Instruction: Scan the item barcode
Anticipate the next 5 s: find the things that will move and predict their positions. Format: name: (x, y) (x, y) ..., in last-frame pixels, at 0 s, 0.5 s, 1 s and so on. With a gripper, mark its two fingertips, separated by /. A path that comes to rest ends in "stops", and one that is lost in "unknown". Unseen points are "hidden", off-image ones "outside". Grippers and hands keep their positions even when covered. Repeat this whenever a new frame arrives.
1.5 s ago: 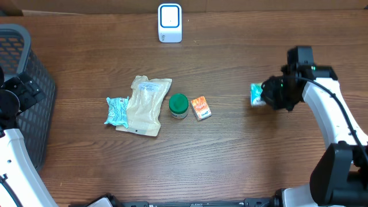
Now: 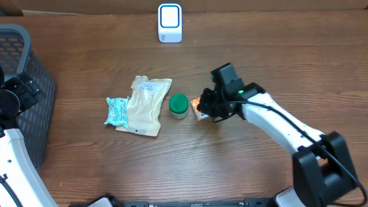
orange tissue pack: (201, 108) (201, 107) (202, 106) (219, 92) (222, 90) (222, 90) (225, 91) (228, 92) (230, 92) (228, 91) (216, 92)
robot's right gripper: (199, 111)/(199, 111) (196, 118)/(196, 118) (203, 120)/(203, 120) (227, 98)/(227, 98) (219, 72)/(223, 72) (208, 82)/(208, 82) (217, 100)/(217, 100) (241, 100)/(241, 100) (250, 89)/(250, 89) (245, 93)/(245, 93) (221, 85)/(221, 85)

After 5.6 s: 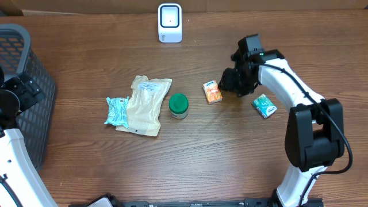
orange tissue pack: (213, 92) (213, 92) (211, 78) (210, 63) (209, 50) (206, 51) (198, 54) (215, 19) (193, 6) hidden hidden
robot's right gripper: (219, 91)/(229, 93) (217, 97)/(223, 99) (217, 101)/(217, 101) (216, 75)/(216, 75) (217, 62)/(217, 62) (217, 62)/(217, 62) (203, 77)/(203, 78) (228, 45)/(228, 45) outside (179, 14)/(179, 14) (179, 18)/(179, 18)

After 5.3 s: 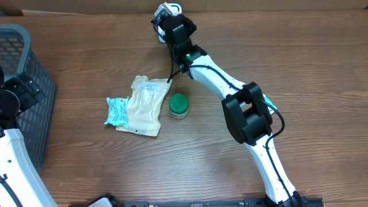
orange tissue pack: hidden hidden (234, 66) (262, 93) (267, 98) stops
jar with green lid: (179, 106) (179, 106) (179, 106) (179, 106) (179, 106) (179, 106) (179, 106) (179, 106) (179, 107) (189, 110) (188, 111)
robot's right gripper: (179, 20)/(179, 19) (194, 37)/(194, 37) (249, 71)/(249, 71) (270, 102)/(270, 102) (262, 90)/(282, 97) (197, 80)/(223, 78) (164, 97)/(190, 90) (171, 101)/(189, 99) (172, 107)/(190, 105) (181, 114)/(197, 105) (177, 118)/(197, 100)

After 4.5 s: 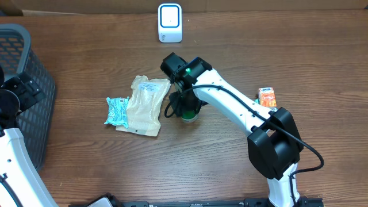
jar with green lid: (189, 110) (188, 111) (187, 111) (189, 112) (190, 110) (186, 110) (182, 110) (182, 110) (182, 109) (181, 101) (191, 87)
robot's right gripper: (181, 114)/(197, 105) (177, 118)/(197, 100) (175, 108)/(201, 108) (183, 113)/(199, 112) (185, 116)/(196, 104) (183, 122)/(192, 104) (171, 112)/(193, 98) (169, 111)/(193, 101) (175, 113)/(192, 106) (176, 114)/(190, 108) (197, 77)/(206, 74)

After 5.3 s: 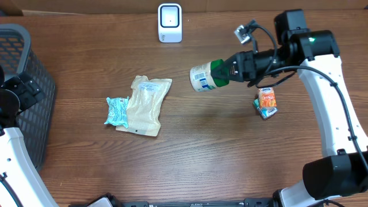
jar with green lid: (209, 76) (207, 67) (194, 52) (182, 1) (179, 1) (177, 3) (174, 6) (172, 7) (175, 11) (205, 42) (237, 78)
robot's right gripper: (215, 77)/(219, 75) (220, 74)/(221, 70) (192, 57)/(203, 46) (175, 4)/outside (173, 9)/outside (176, 15)/(183, 3) (176, 16)/(179, 4) (171, 19)/(174, 6) (170, 15)/(180, 2) (203, 53)/(217, 48) (232, 80)/(248, 76)

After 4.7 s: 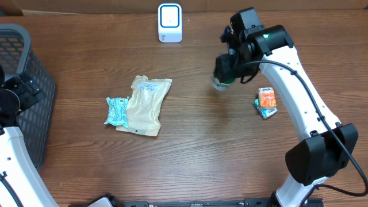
jar with green lid: (224, 78) (246, 79) (248, 83) (249, 87) (250, 89) (250, 89) (250, 89) (250, 89) (250, 89) hidden hidden
beige plastic pouch: (144, 106) (144, 106) (144, 106) (144, 106) (144, 106) (144, 106) (144, 106) (144, 106) (158, 106) (187, 111) (201, 115)
light blue snack packet: (117, 112) (117, 112) (117, 112) (117, 112) (117, 112) (117, 112) (117, 112) (117, 112) (123, 113) (127, 114) (127, 114)
robot's right gripper: (219, 77)/(234, 73) (240, 79)/(255, 75) (248, 87)/(263, 85) (239, 89)/(266, 87) (212, 66)/(234, 69) (166, 101)/(179, 103) (152, 110)/(165, 112) (149, 106)/(158, 107) (162, 111)/(162, 111) (192, 95)/(192, 95) (207, 104)/(214, 102)

